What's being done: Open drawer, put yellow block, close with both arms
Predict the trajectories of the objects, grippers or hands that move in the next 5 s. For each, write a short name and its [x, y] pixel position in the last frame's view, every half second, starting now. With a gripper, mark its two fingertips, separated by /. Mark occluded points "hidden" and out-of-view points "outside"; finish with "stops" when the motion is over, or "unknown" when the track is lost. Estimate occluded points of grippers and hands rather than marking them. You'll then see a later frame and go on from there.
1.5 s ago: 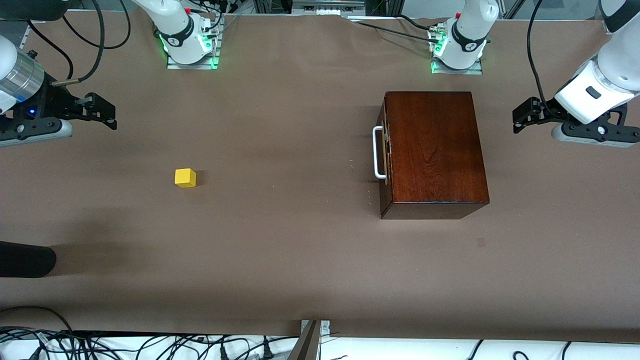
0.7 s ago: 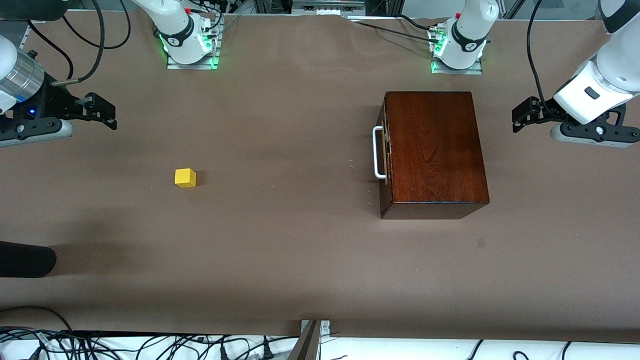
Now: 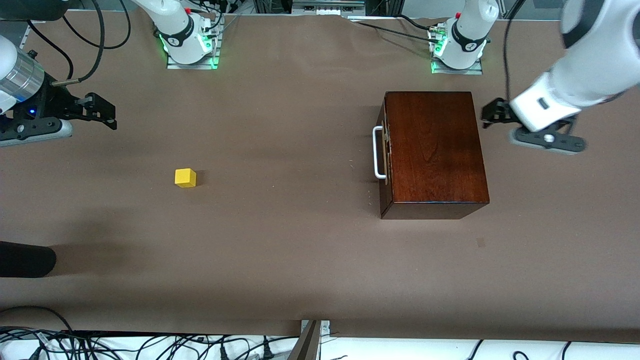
wooden drawer with white handle: [424, 153] [424, 153] [424, 153] [424, 153] [424, 153] [424, 153] [411, 153] [399, 153] [393, 153] [391, 153] [388, 153]
robot's left gripper: [482, 123]/[520, 131] [389, 122]/[424, 125] [344, 135]/[375, 137] [346, 144]/[375, 146] [352, 150]/[380, 152] [351, 155]/[378, 155] [338, 156]/[365, 155] [324, 157]/[351, 155] [315, 156]/[342, 156] [314, 153]/[342, 153] [352, 136]/[386, 136]

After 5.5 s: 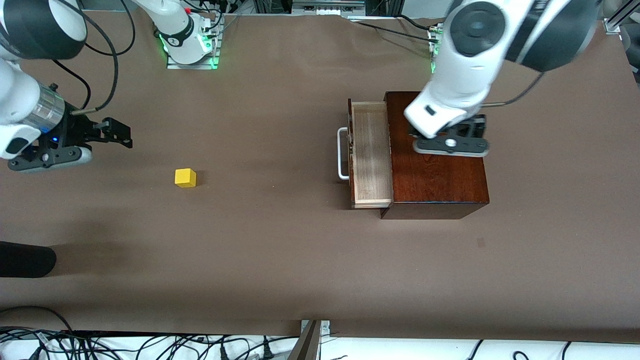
yellow block: [185, 178] [185, 178] [185, 178] [185, 178] [185, 178] [184, 179] [184, 184] [198, 181] [257, 160] [324, 141] [359, 133]
robot's left gripper: [423, 139]/[463, 141] [502, 143]/[542, 148] [528, 139]/[568, 142] [528, 124]/[569, 130] [527, 126]/[568, 132] stops
robot's right gripper: [93, 152]/[130, 145] [119, 169]/[152, 164] [141, 178]/[170, 174] [156, 178]/[183, 175] [165, 177]/[191, 174] [172, 178]/[193, 176] [176, 182]/[191, 181] [184, 184]/[200, 179] [237, 165]/[254, 155] [319, 143]/[329, 130] [357, 141]/[362, 126]

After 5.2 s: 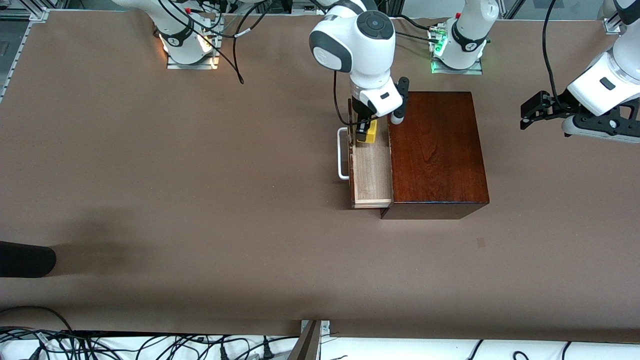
robot's left gripper: [523, 125]/[564, 132] [523, 126]/[564, 132] [523, 126]/[564, 132] [523, 126]/[564, 132] [523, 126]/[564, 132] [523, 126]/[564, 132] [521, 124]/[562, 131] [459, 101]/[496, 116] [386, 91]/[410, 117] [335, 104]/[343, 134] [333, 122]/[331, 150]
robot's right gripper: [362, 141]/[365, 126] [367, 144]/[368, 131] [364, 150]/[364, 136] [362, 152]/[362, 139] [362, 154]/[361, 138] [368, 155]/[369, 131] [312, 182]/[328, 152] [169, 172]/[207, 142] [62, 115]/[107, 95] [51, 112]/[93, 100] [52, 111]/[96, 101]

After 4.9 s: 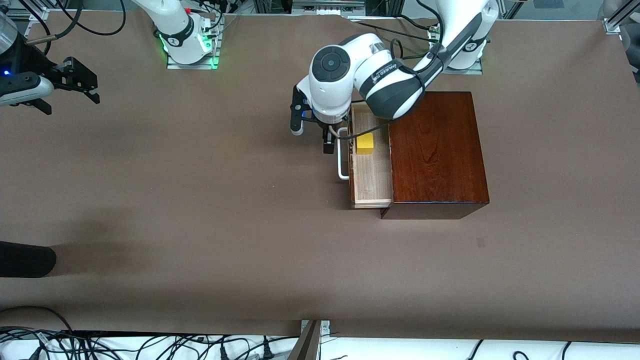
yellow block: [365, 143] [365, 143] [365, 143] [365, 143] [365, 143] [365, 143] [367, 143] [386, 143] hidden hidden hidden
wooden drawer with white handle: [388, 153] [388, 153] [388, 153] [388, 153] [388, 153] [388, 153] [390, 153] [411, 153] [417, 153] [420, 153] [423, 153]
robot's left gripper: [331, 119]/[329, 148] [346, 135]/[345, 163] [349, 136]/[348, 164] [347, 133]/[346, 161] [341, 137]/[340, 164] [336, 138]/[334, 165] [337, 138]/[336, 165] [358, 137]/[358, 164] [370, 138]/[371, 166] [371, 136]/[374, 164] [378, 114]/[397, 141]

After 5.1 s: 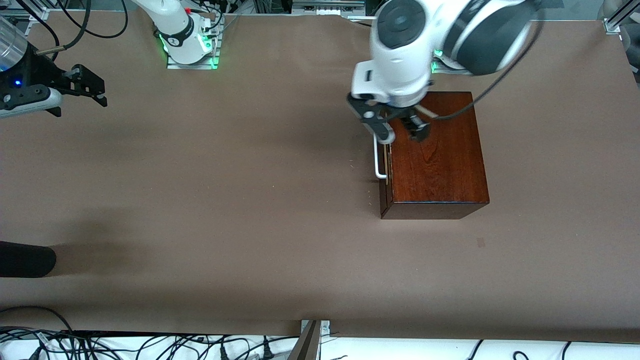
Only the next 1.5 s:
robot's left gripper: [390, 111]/[412, 137] [470, 118]/[507, 138] [519, 121]/[559, 130] [514, 126]/[554, 130]

